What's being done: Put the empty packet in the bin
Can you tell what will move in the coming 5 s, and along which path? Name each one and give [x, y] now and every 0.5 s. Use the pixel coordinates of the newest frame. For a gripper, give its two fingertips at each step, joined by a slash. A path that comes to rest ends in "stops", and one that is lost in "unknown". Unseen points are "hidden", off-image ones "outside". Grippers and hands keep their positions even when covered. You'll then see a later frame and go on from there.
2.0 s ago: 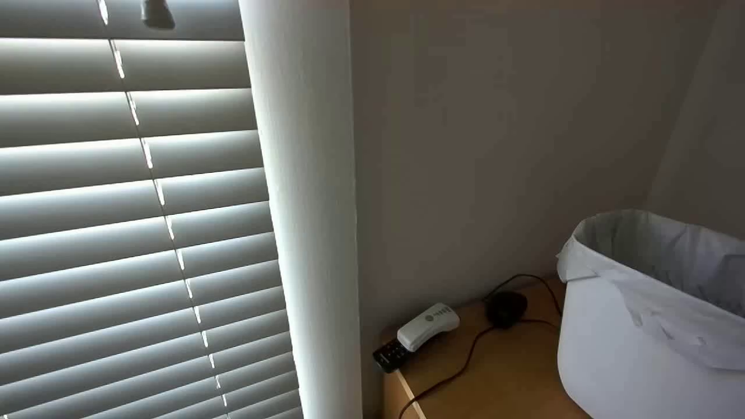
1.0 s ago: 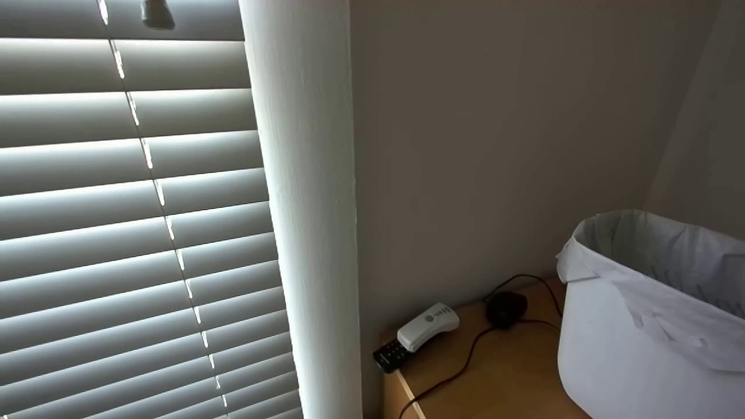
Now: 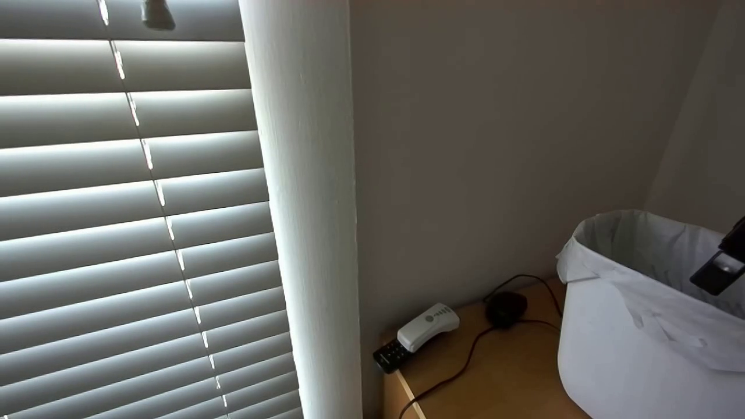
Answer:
white bin with plastic liner: [661, 324] [661, 324] [662, 324] [664, 324] [667, 325] [667, 327] [663, 329] [668, 329] [680, 328] stops
black robot gripper: [702, 287]/[733, 282] [683, 326]/[714, 304] [684, 329]/[698, 317] [691, 322]/[700, 314] [700, 311]/[707, 305] [708, 302]/[714, 297] [712, 296]/[718, 291] [727, 293]/[732, 288] [743, 290]/[744, 286] outside outside

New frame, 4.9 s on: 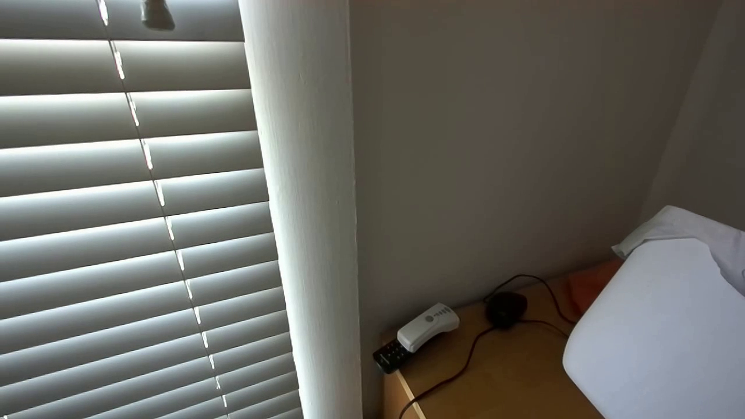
white bin with plastic liner: [680, 329] [683, 330] [686, 331] [689, 333] [689, 338] [685, 334] [668, 353] [659, 364] [649, 368] [643, 373] [637, 378]
black robot gripper: outside outside outside outside outside [743, 274]/[744, 270] outside outside [737, 344]/[742, 347] [729, 354]/[733, 357] [721, 364]/[725, 367]

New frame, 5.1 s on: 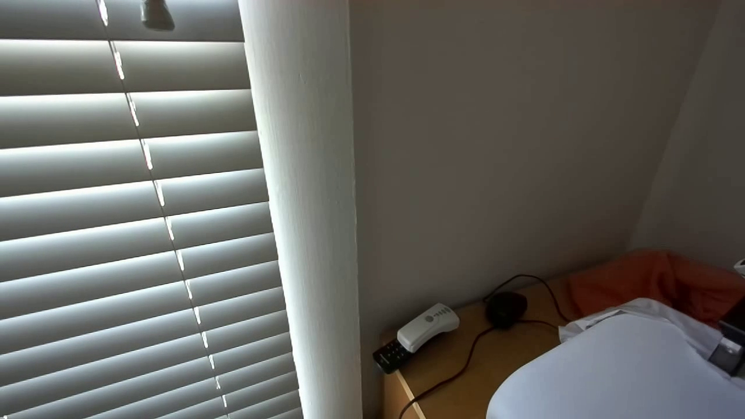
black robot gripper: [719, 367]/[723, 370] [720, 367]/[724, 373] [723, 355]/[726, 386] [735, 313]/[741, 401] [737, 305]/[744, 393] outside [738, 328]/[744, 396] [714, 346]/[729, 400] [689, 347]/[706, 398] [679, 347]/[697, 398] [675, 354]/[694, 403]

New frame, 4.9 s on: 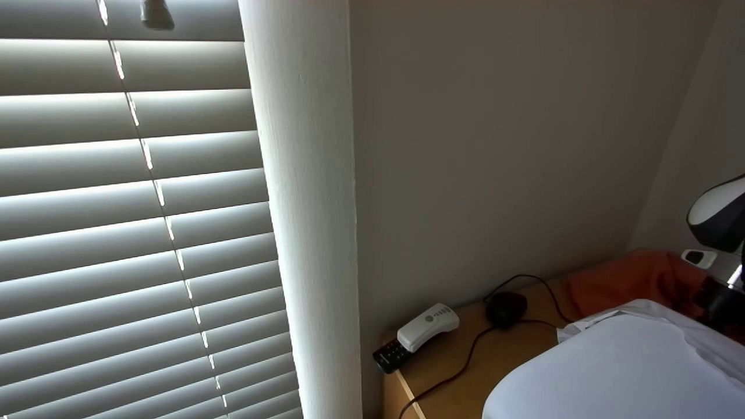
black robot gripper: [675, 354]/[694, 403] [676, 356]/[695, 405] [673, 357]/[691, 406] [675, 354]/[696, 403] [672, 355]/[695, 404] [669, 358]/[698, 402] [674, 361]/[712, 399] [700, 368]/[740, 389] [691, 372]/[736, 392] [673, 383]/[714, 402] [664, 386]/[700, 402]

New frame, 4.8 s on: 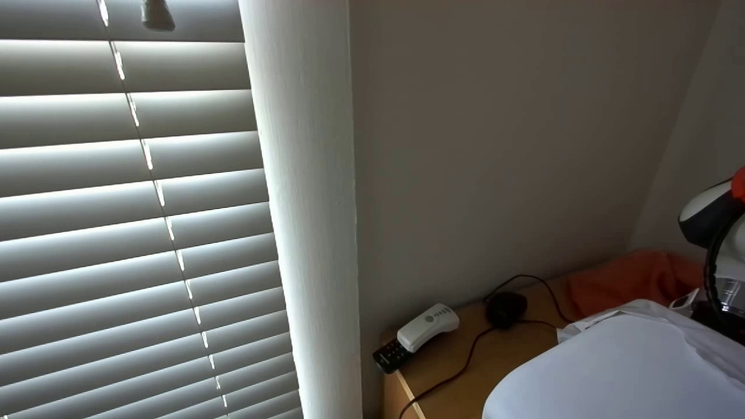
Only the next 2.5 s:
black robot gripper: [661, 389]/[701, 407] [669, 381]/[698, 395] [677, 373]/[696, 383] [682, 368]/[694, 375] outside outside

